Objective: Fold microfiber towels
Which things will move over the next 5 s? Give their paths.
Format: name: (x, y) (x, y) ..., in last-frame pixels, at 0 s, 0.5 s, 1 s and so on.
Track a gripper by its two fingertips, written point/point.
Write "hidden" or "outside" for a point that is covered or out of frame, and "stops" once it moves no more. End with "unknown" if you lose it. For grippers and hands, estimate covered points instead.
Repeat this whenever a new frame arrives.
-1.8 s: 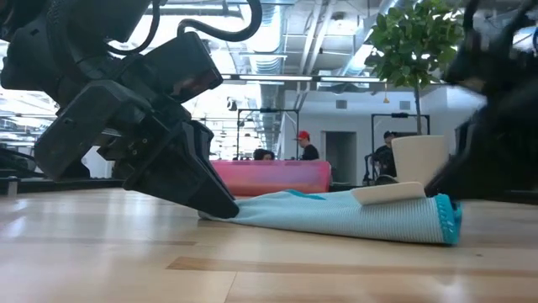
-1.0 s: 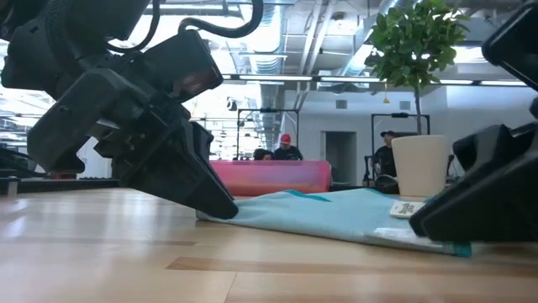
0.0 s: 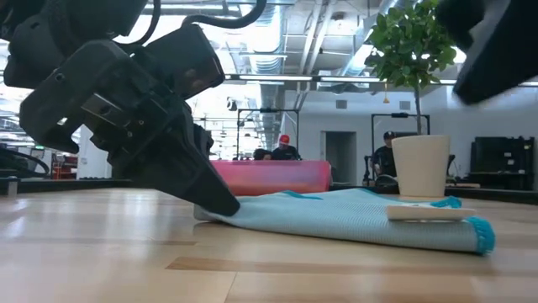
light blue microfiber towel: (353, 219) (353, 219) (335, 205) (317, 192) (317, 191) (341, 210) (366, 230) (389, 216) (373, 191) (356, 182) (338, 187)
robot's left gripper: (236, 213)/(234, 214) (233, 216)/(231, 216) (227, 221)/(225, 222) (226, 212)/(223, 211) (210, 143)/(205, 137) (256, 123)/(254, 122) (283, 195)/(283, 195) (279, 226)/(279, 226) (281, 229)/(281, 229) (274, 236)/(274, 236) (233, 167)/(233, 167)
robot's right gripper: outside/(461, 101) (529, 240)/(443, 201) (486, 287)/(431, 233) (472, 274)/(459, 262) (519, 282)/(516, 280) outside outside outside (433, 87)/(432, 87) (382, 140)/(381, 140) (360, 139)/(360, 139)

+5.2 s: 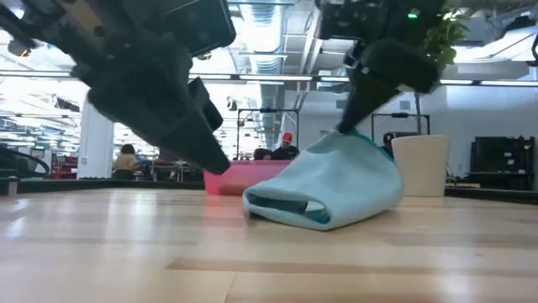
light blue microfiber towel: (330, 184) (301, 184) (278, 187) (257, 193) (253, 194) (253, 194) (253, 194) (253, 194) (253, 194) (253, 194) (259, 191)
robot's left gripper: (222, 172)/(222, 172) (194, 194)/(194, 194) (165, 199)/(165, 199) (151, 198)/(151, 198) (131, 201)/(131, 201) (167, 93)/(167, 93) (226, 132)/(226, 132) (239, 155)/(239, 155) (233, 163)/(232, 163) (232, 164)/(231, 164) (234, 144)/(232, 143)
robot's right gripper: (342, 131)/(342, 130) (296, 123)/(296, 123) (261, 148)/(261, 148) (242, 157)/(242, 157) (241, 169)/(244, 168) (297, 122)/(304, 128) (309, 138)/(309, 144) (313, 179)/(301, 170) (311, 218)/(292, 196) (303, 222)/(294, 207) (311, 216)/(310, 215)

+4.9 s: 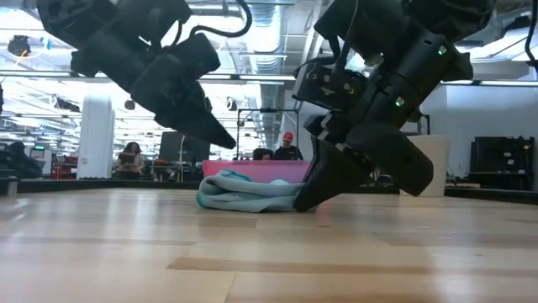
light blue microfiber towel: (255, 194) (269, 180) (237, 114) (235, 145) (225, 171) (217, 185) (215, 191) (215, 191) (215, 191) (233, 195) (255, 200)
robot's left gripper: (234, 147)/(234, 146) (245, 132)/(243, 128) (271, 133)/(265, 123) (147, 199)/(131, 189) outside (92, 136)/(81, 130) (151, 129)/(156, 128) (162, 172)/(164, 172) (167, 177)/(170, 180) (171, 205)/(172, 205) (191, 177)/(191, 177)
robot's right gripper: (306, 219)/(305, 217) (320, 175)/(318, 174) (290, 42)/(289, 44) (250, 76)/(251, 77) (223, 134)/(223, 134) (220, 142)/(226, 145) (278, 93)/(283, 104) (320, 108)/(324, 123) (326, 102)/(327, 118) (349, 85)/(346, 108) (368, 75)/(360, 94)

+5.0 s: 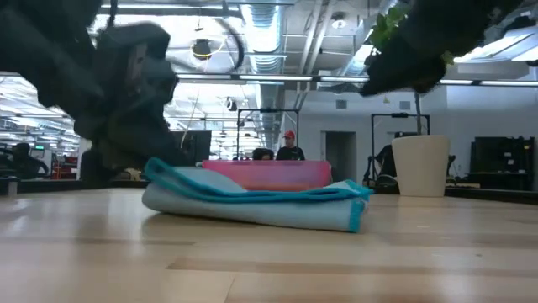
light blue microfiber towel: (255, 200) (253, 203) (251, 205) (251, 206) (254, 204) (256, 202) (256, 202) (252, 204) (259, 204) (273, 205) (287, 210)
robot's left gripper: (191, 177)/(191, 177) (165, 181)/(171, 174) (134, 154)/(117, 149) (154, 171)/(122, 184) (158, 201)/(136, 216) (178, 172)/(177, 173) (168, 186)/(166, 188) (163, 192)/(158, 195) (171, 188)/(167, 191) (155, 177)/(136, 182) (188, 147)/(177, 143)
robot's right gripper: (368, 75)/(360, 94) (298, 126)/(293, 133) (298, 190)/(293, 180) (308, 180)/(301, 174) (309, 181)/(303, 176) (320, 180)/(311, 176) (312, 183)/(308, 178) (314, 231)/(307, 207) (342, 232)/(340, 225) (362, 219)/(361, 217) (384, 206)/(373, 198)

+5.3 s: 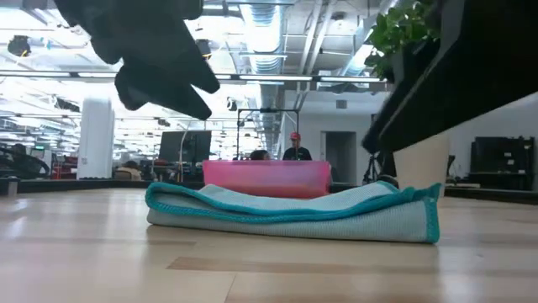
light blue microfiber towel: (296, 213) (296, 213) (296, 213) (298, 213) (299, 212) (291, 194) (276, 151) (275, 141) (279, 161) (278, 169) (277, 173)
robot's left gripper: (209, 117)/(216, 94) (176, 183)/(207, 154) (184, 189)/(217, 157) (201, 230)/(241, 194) (201, 230)/(223, 213) (223, 213)/(224, 212) (244, 131)/(244, 131) (245, 126)/(245, 126) (256, 155)/(256, 155) (248, 158)/(254, 156) (244, 145)/(257, 142)
robot's right gripper: (387, 145)/(368, 148) (450, 161)/(463, 179) (398, 180)/(431, 202) (372, 212)/(412, 236) (363, 229)/(375, 236) (347, 214)/(350, 215) (310, 130)/(312, 132) (302, 134)/(304, 134) (311, 154)/(313, 154) (306, 165)/(315, 168) (326, 130)/(341, 133)

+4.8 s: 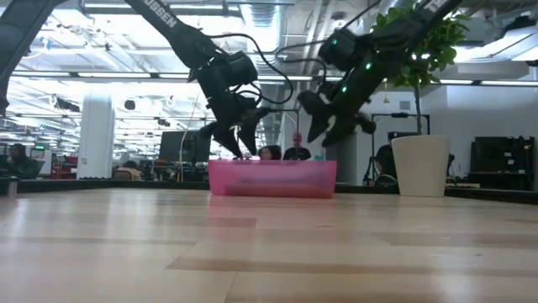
robot's left gripper: (241, 156)/(254, 154) (225, 106)/(233, 93) outside (534, 82)/outside outside outside outside outside outside (452, 140)/(461, 136) (502, 149)/outside
robot's right gripper: (308, 142)/(323, 146) (412, 106)/(423, 112) outside outside outside outside outside outside outside outside outside

